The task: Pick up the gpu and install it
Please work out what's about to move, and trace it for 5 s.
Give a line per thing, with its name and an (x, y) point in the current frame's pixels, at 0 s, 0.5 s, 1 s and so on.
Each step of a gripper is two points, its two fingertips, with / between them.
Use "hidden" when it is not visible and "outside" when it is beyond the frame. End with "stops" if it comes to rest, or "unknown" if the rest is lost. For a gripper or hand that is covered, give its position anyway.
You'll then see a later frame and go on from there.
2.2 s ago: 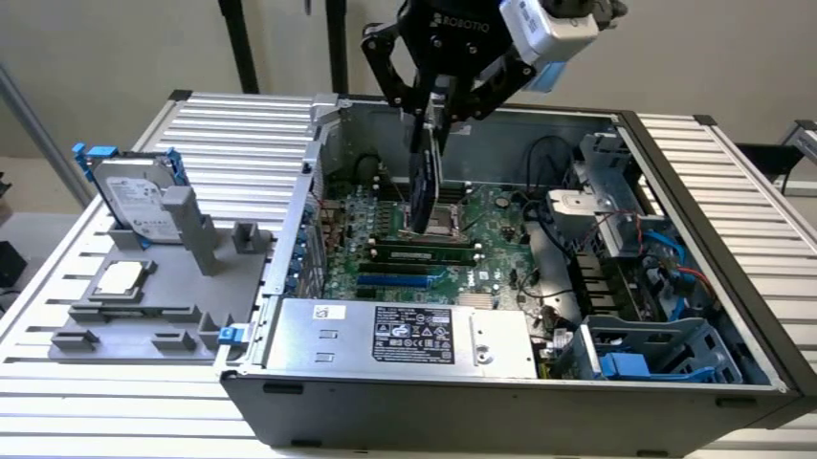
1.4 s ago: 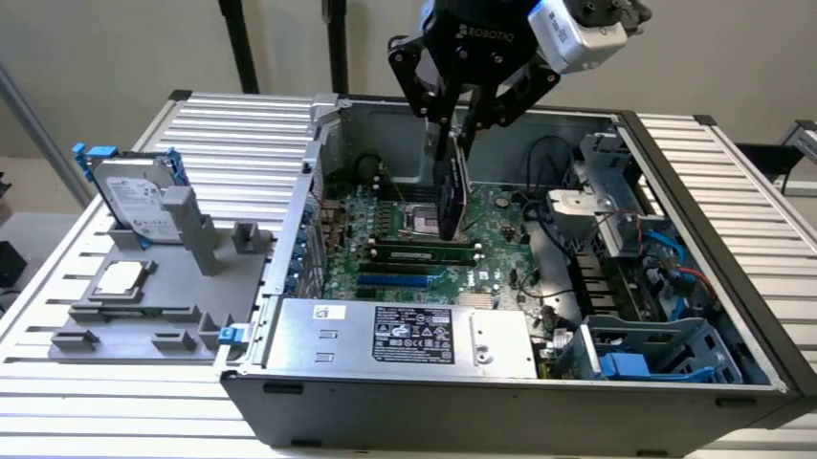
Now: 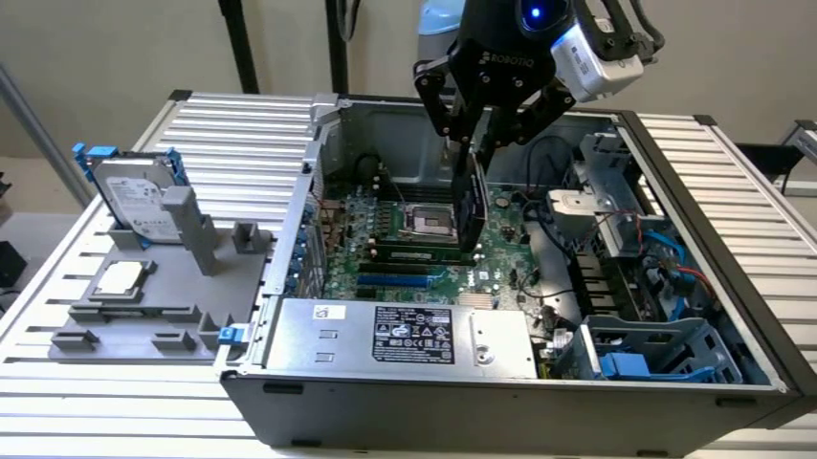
gripper: (478, 172)/(460, 171) (478, 172)/(460, 171) (478, 172)/(460, 171) (478, 172)/(460, 171) (478, 172)/(461, 172) (478, 173)/(461, 174) (479, 175)/(462, 176) (479, 177)/(464, 179) (480, 179)/(465, 182) (480, 182)/(466, 186) (479, 186)/(467, 191)

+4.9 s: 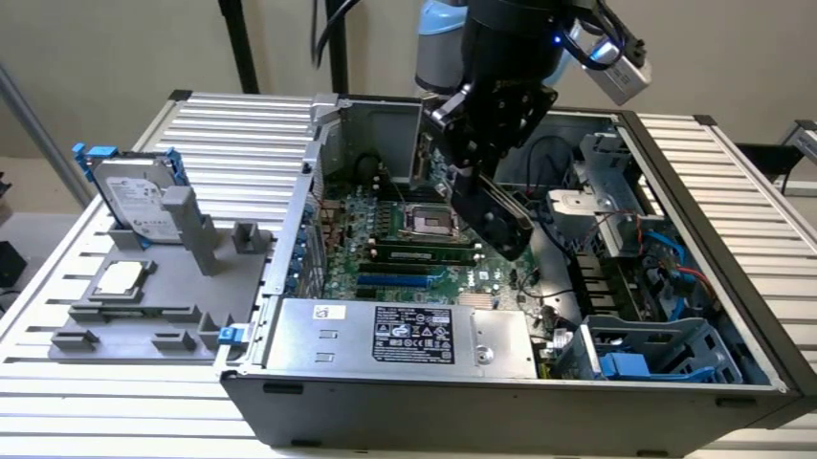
graphics card: (472, 204) (472, 205) (472, 208) (471, 210) (470, 212) (470, 213) (469, 215) (467, 216) (463, 219) (457, 221) (449, 224)
gripper: (480, 185)/(467, 190) (479, 188)/(467, 195) (478, 192)/(468, 199) (477, 196)/(468, 204) (476, 199)/(469, 208) (475, 203)/(469, 212) (475, 206)/(470, 216) (474, 209)/(471, 220) (471, 212)/(468, 223) (462, 214)/(460, 225) (453, 217)/(450, 228)

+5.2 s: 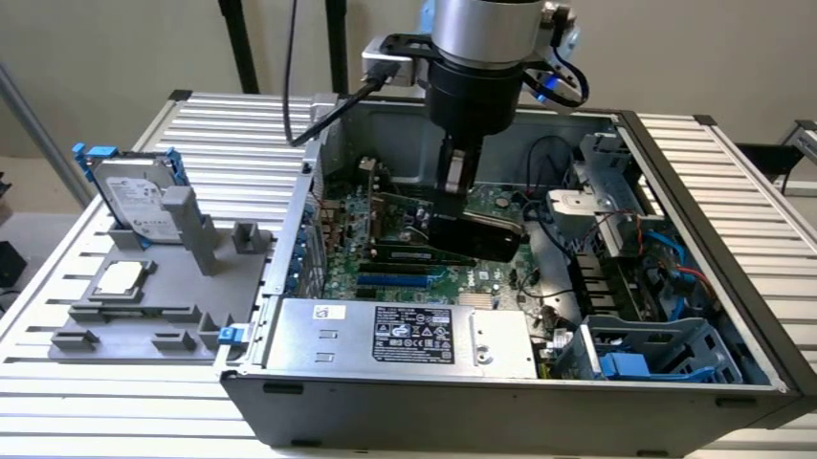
graphics card: (446, 226) (439, 230) (430, 234) (420, 238) (412, 243) (405, 245) (399, 247) stops
gripper: (449, 218)/(447, 229) (444, 223)/(442, 234) (435, 227)/(433, 238) (424, 232)/(423, 242) (417, 237)/(415, 247) (411, 241)/(409, 252) (405, 242)/(403, 253) stops

